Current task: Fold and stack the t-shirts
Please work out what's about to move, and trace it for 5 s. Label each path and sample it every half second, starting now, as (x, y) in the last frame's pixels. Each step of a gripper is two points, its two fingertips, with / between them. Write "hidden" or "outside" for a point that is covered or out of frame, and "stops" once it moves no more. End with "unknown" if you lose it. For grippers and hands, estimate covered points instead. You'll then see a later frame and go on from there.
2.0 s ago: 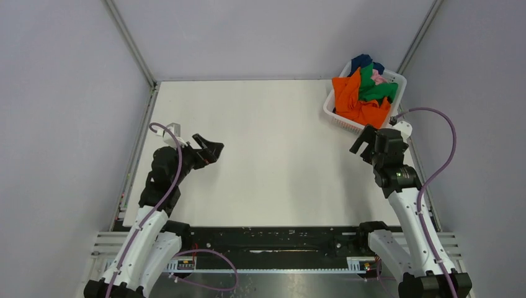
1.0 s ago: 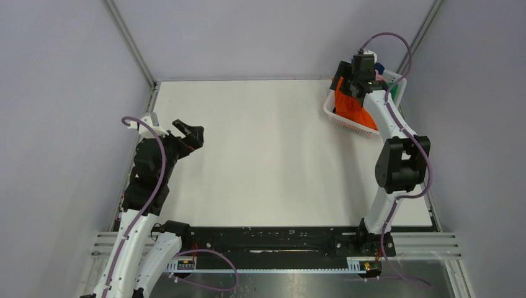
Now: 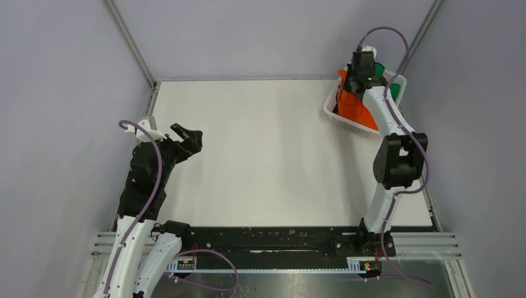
orange t-shirt: (359, 99) (348, 78) (336, 63) (349, 79) (354, 92) (353, 96) (353, 96) (353, 95) (354, 95) (361, 85) (348, 68)
green t-shirt: (380, 84) (374, 80) (367, 80) (367, 99) (367, 110) (367, 113) (367, 113) (367, 113) (367, 113) (367, 113) (367, 108)
pink t-shirt: hidden hidden (379, 104) (350, 94) (338, 89) stops
robot's right gripper: (350, 87)/(350, 87) (375, 20)/(375, 20) outside (394, 6)/(394, 6) (366, 54)/(387, 63) (364, 82)/(386, 91) (354, 95)/(370, 100) (351, 92)/(365, 96) (360, 92)/(360, 92) (373, 52)/(373, 52) outside

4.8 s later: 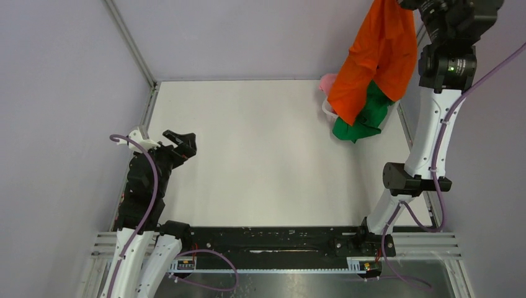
orange t-shirt: (376, 59) (289, 87) (246, 162) (253, 170) (258, 175) (260, 175) (257, 174) (255, 152) (254, 129) (257, 127) (265, 144)
robot's left gripper: (173, 145)/(193, 133) (174, 145)/(193, 131) (175, 152)/(193, 136) (202, 160)/(220, 146) (217, 156)/(232, 145) (228, 151)/(229, 151) (222, 146)/(222, 146) (207, 90)/(207, 90) (156, 26)/(157, 26) (214, 184)/(226, 177) (222, 159)/(242, 151)
robot's right gripper: outside outside (295, 117)/(298, 117) (317, 154)/(339, 158) (311, 175)/(332, 179) (314, 182)/(335, 186) (312, 192)/(318, 192) (310, 109)/(310, 109) (329, 30)/(329, 30) (325, 152)/(338, 153) (314, 163)/(338, 166)

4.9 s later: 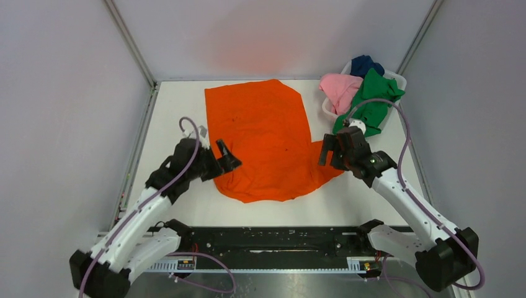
orange t-shirt: (265, 144) (265, 144) (263, 146) (267, 149) (270, 150) (268, 150) (268, 150) (271, 149) (274, 149) stops
robot's left gripper: (221, 170)/(241, 162) (232, 144)/(250, 135) (253, 184)/(271, 176) (283, 161)/(302, 156) (185, 179)/(202, 161) (185, 186)/(201, 168) (186, 184)/(201, 166) (191, 189)/(206, 171) (203, 184)/(217, 170) (210, 195)/(223, 184) (214, 184)/(217, 182)
robot's right gripper: (320, 158)/(344, 162) (295, 181)/(317, 183) (284, 138)/(304, 140) (282, 93)/(303, 93) (287, 171)/(310, 166) (273, 204)/(290, 197) (276, 200)/(280, 198) (321, 191)/(321, 191) (346, 183)/(346, 183) stops

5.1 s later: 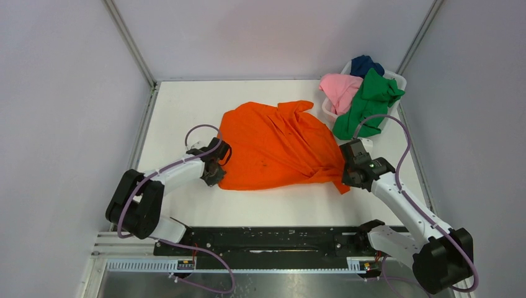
orange t-shirt: (277, 148) (282, 137) (284, 155) (271, 183) (263, 189) (261, 188) (262, 183) (263, 173) (266, 155) stops
robot's left gripper: (216, 181)/(217, 181) (202, 139)/(202, 139) (126, 105)/(126, 105) (128, 102)/(128, 102) (173, 139)/(192, 125) (192, 147)/(210, 133) (213, 158)/(228, 143) (221, 136)/(234, 120) (214, 133)/(227, 117) (182, 174)/(198, 156) (180, 194)/(189, 176)
robot's right gripper: (350, 181)/(350, 181) (359, 153)/(359, 153) (429, 120)/(429, 120) (413, 104)/(413, 104) (301, 110)/(320, 107) (289, 118)/(309, 118) (285, 147)/(305, 149) (284, 121)/(302, 126) (282, 106)/(299, 111) (283, 115)/(304, 114) (291, 134)/(311, 134)

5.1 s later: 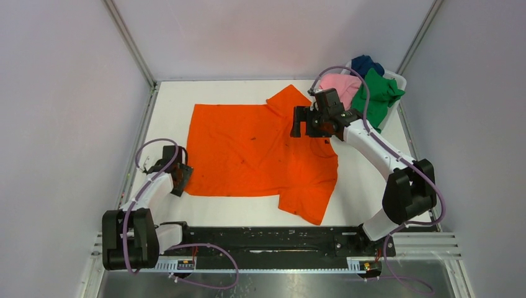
orange t-shirt: (266, 151) (266, 151) (265, 152) (265, 153) (263, 159) (258, 154) (259, 145) (260, 141) stops
robot's left gripper: (182, 189)/(188, 176) (186, 184)/(186, 184) (183, 183)/(183, 183) (182, 186)/(182, 186) (178, 190)/(179, 189) (179, 181)/(179, 181) (179, 166)/(179, 165) (175, 153)/(185, 136) (184, 157)/(196, 137) (202, 153)/(216, 136) (189, 129)/(199, 110)
robot's right gripper: (291, 134)/(312, 134) (299, 145)/(321, 146) (305, 208)/(323, 203) (312, 224)/(322, 220) (317, 231)/(317, 231) (307, 189)/(307, 189) (306, 151)/(306, 151) (298, 116)/(303, 116) (299, 134)/(320, 137) (299, 149)/(320, 153) (300, 149)/(320, 152)

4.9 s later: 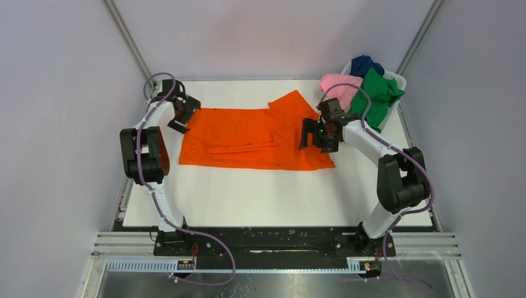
orange t-shirt: (260, 137) (260, 137) (262, 136) (262, 131) (261, 129) (261, 129) (263, 133) (264, 159) (265, 175) stops
robot's left gripper: (190, 129)/(200, 110) (205, 162)/(219, 144) (215, 154)/(228, 137) (217, 132)/(229, 115) (212, 132)/(223, 115) (211, 114)/(221, 96) (211, 130)/(222, 113) (212, 163)/(225, 146) (201, 190)/(217, 173) (183, 144)/(196, 126) (191, 139)/(204, 123)
robot's right gripper: (300, 148)/(320, 151) (299, 152)/(319, 155) (298, 156)/(318, 159) (298, 156)/(318, 159) (298, 156)/(318, 159) (299, 156)/(320, 159) (301, 161)/(321, 165) (309, 183)/(330, 188) (319, 198)/(341, 205) (311, 163)/(333, 167) (310, 163)/(331, 167)

